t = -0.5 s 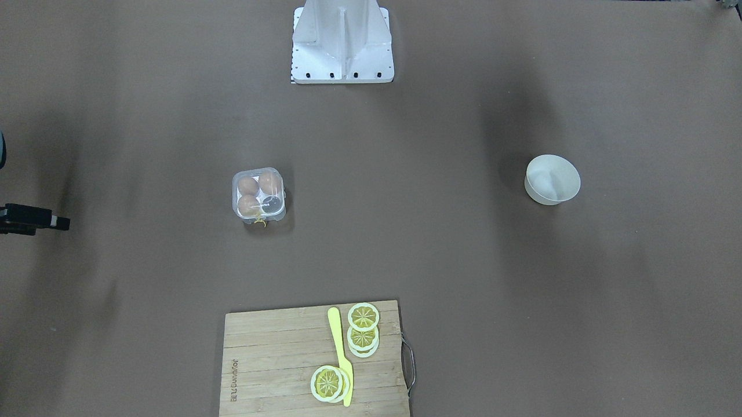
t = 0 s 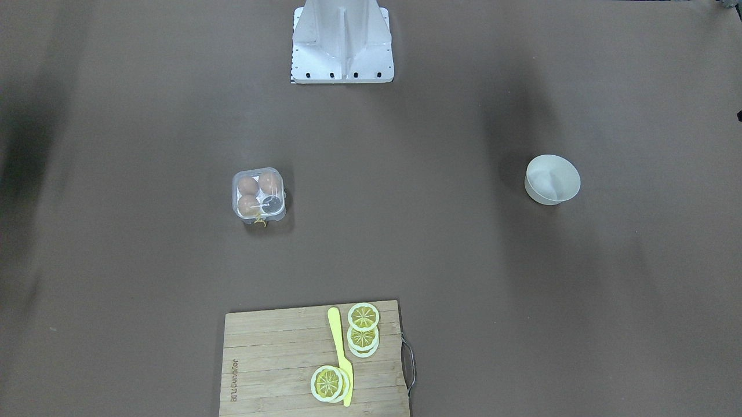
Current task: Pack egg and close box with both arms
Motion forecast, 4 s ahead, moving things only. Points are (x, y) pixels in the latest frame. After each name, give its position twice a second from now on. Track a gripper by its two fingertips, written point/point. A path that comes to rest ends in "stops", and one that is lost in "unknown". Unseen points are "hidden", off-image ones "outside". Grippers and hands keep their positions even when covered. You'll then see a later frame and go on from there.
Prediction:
robot's left gripper: outside/(741, 120) outside outside outside stops

